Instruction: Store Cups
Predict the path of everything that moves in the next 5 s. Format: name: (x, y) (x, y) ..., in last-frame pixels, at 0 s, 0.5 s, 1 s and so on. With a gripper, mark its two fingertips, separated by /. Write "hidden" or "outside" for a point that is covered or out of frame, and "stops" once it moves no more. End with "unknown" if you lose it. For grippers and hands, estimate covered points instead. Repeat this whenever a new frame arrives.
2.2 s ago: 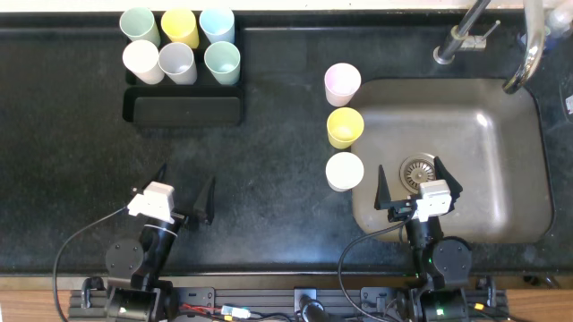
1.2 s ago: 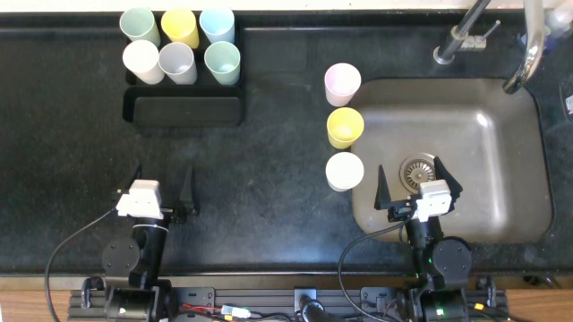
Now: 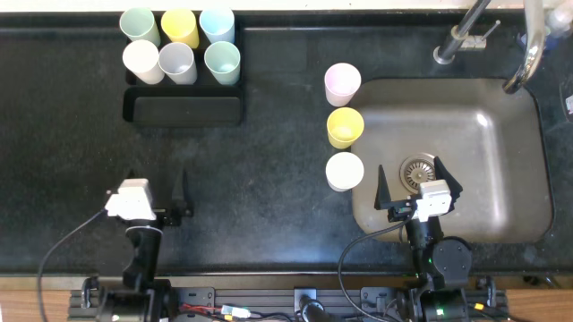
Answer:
pink cup: (342, 85) (342, 85) (342, 85) (342, 85) (342, 85) (342, 85) (343, 85) (345, 85) (297, 45) (138, 63) (126, 83)
robot's left gripper: (132, 170)/(179, 169) (99, 124)/(157, 122) (165, 69)/(219, 61) (271, 56)/(322, 56) (298, 83)/(343, 81) (313, 83)/(349, 79) (324, 83)/(339, 81) (327, 82)/(327, 82) (264, 40)/(264, 40) (115, 77)/(116, 77) (107, 95)/(107, 95)

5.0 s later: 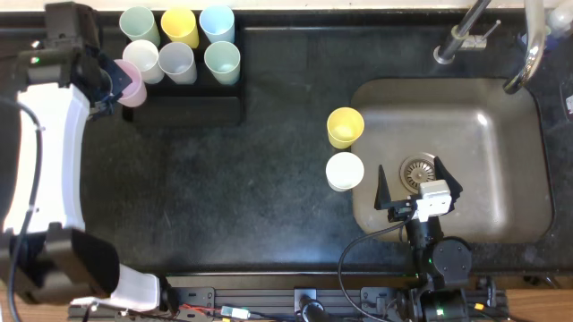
pink cup: (126, 83) (136, 91) (140, 93) (142, 96) (141, 98) hidden hidden (141, 98) (141, 98) (141, 98) hidden
yellow cup: (345, 128) (345, 128) (345, 128) (345, 128) (345, 128) (345, 128) (345, 128) (345, 127) (341, 120) (300, 100) (173, 83)
robot's left gripper: (107, 95)/(107, 95) (118, 99)/(118, 99) (124, 100)/(124, 100) (126, 103)/(128, 101) (109, 104)/(122, 88) (175, 41)/(222, 18) (302, 104)/(346, 103) (311, 114)/(341, 114) (329, 118)/(329, 118) (284, 83)/(284, 83) (161, 112)/(161, 111)

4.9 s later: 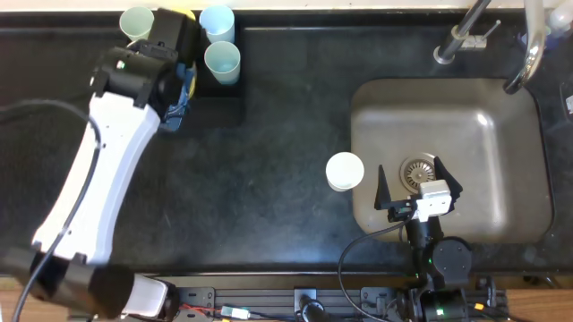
yellow cup: (174, 82) (173, 88) (174, 94) (179, 101) stops
robot's left gripper: (165, 103)/(165, 102) (167, 111)/(167, 111) (170, 111)/(170, 111) (174, 117)/(174, 116) (174, 120)/(174, 113) (149, 87)/(150, 59) (61, 58)/(115, 47) (97, 133)/(156, 135) (125, 157)/(176, 159) (136, 166)/(183, 167) (136, 166)/(183, 167)

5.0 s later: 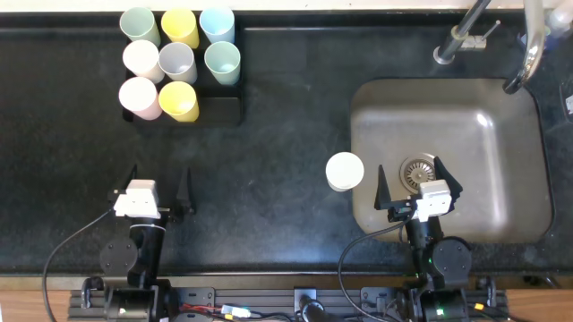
white cup: (345, 172) (345, 172) (345, 172) (345, 172) (345, 172) (345, 172) (345, 172) (323, 151) (288, 118) (252, 84) (237, 85)
robot's right gripper: (385, 167)/(436, 159) (385, 167)/(436, 159) (388, 159)/(441, 150) (365, 160)/(411, 147) (351, 172)/(393, 167) (356, 177)/(395, 170) (363, 168)/(380, 165) (363, 166)/(369, 164) (354, 160)/(354, 160) (287, 76)/(288, 76) (251, 87)/(251, 87)

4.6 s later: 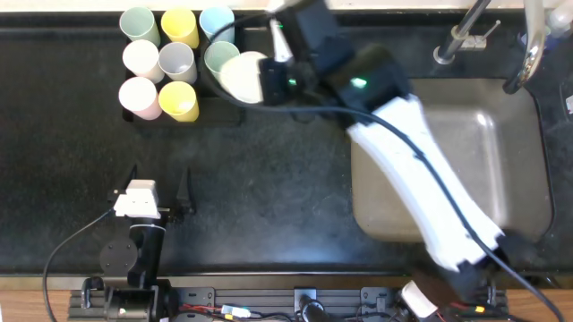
white cup: (245, 77) (236, 87) (226, 97) (227, 101) (221, 98) stops
robot's right gripper: (272, 74)/(272, 74) (246, 89)/(246, 89) (243, 97)/(243, 97) (247, 99)/(247, 99) (234, 100)/(253, 95) (315, 35)/(350, 28) (393, 119)/(453, 107) (417, 159)/(474, 163) (400, 159)/(452, 161) (394, 163)/(445, 162) (394, 163)/(444, 162)

